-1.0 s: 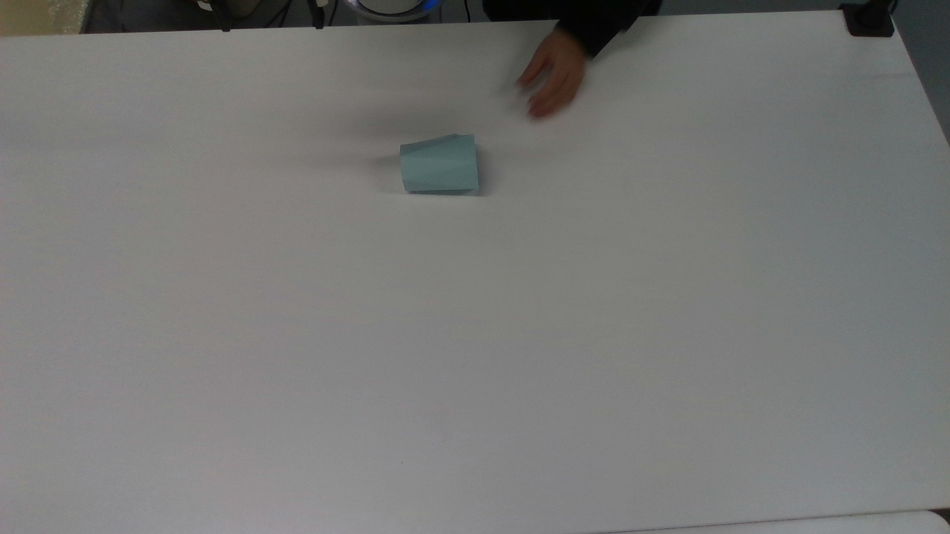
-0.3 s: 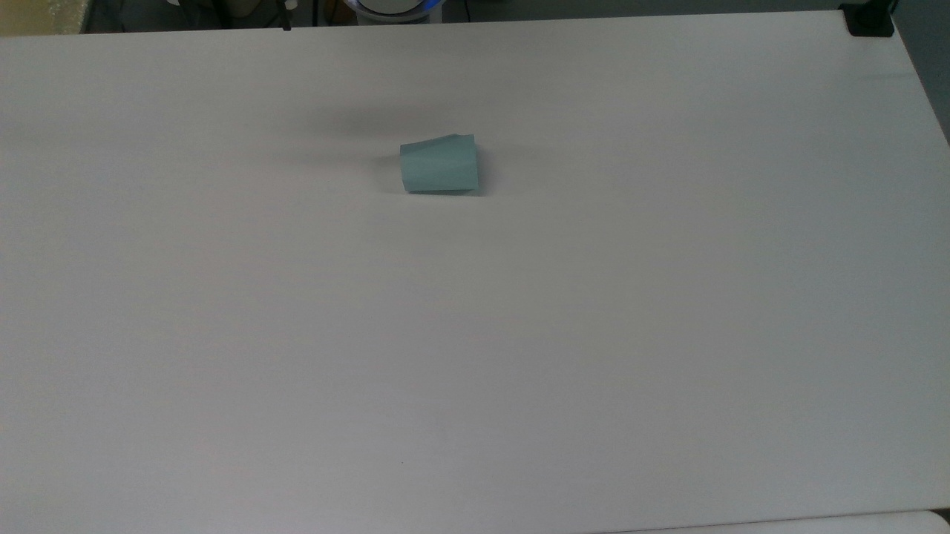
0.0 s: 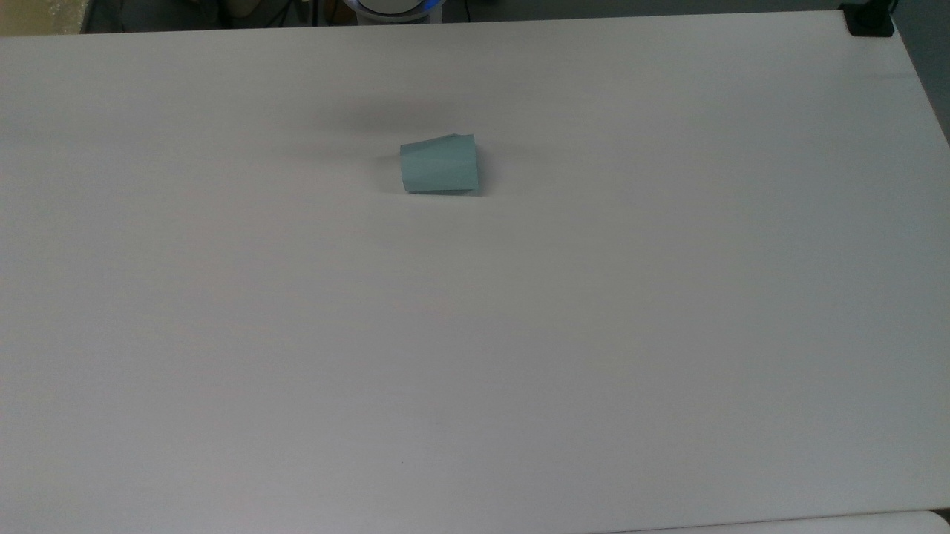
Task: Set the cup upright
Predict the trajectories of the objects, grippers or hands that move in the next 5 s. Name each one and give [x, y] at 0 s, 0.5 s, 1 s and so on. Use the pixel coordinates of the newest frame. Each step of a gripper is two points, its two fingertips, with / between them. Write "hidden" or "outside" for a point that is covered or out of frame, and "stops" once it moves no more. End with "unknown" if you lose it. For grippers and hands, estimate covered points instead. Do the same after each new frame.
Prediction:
black robot gripper: [221, 19]/[313, 25] [317, 4]/[396, 27] [416, 41]/[490, 70] [460, 78]/[514, 113] [479, 100]/[517, 137] [470, 125]/[501, 158] [447, 135]/[473, 169] [436, 140]/[460, 170] [431, 151]/[442, 163] [427, 150]/[438, 162] [417, 150]/[428, 161]

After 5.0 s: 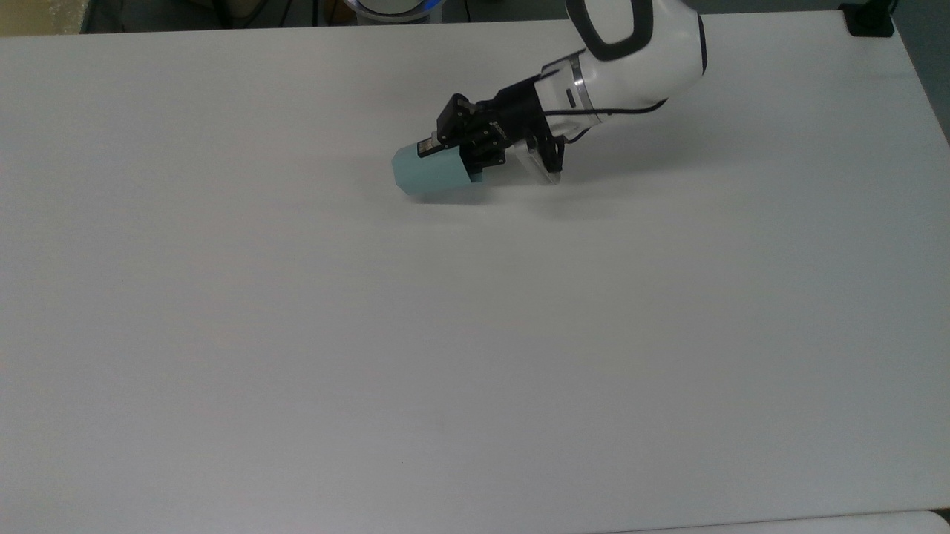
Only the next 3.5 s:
teal faceted cup: [435, 166] [434, 163] [438, 158] [399, 174] [403, 190] stops
black robot gripper: [419, 150]/[429, 162] [407, 152]/[420, 159] [404, 157]/[419, 162] [365, 178]/[380, 183] [371, 193]/[386, 198] [364, 194]/[390, 201] [344, 181]/[402, 196] [305, 130]/[385, 146]

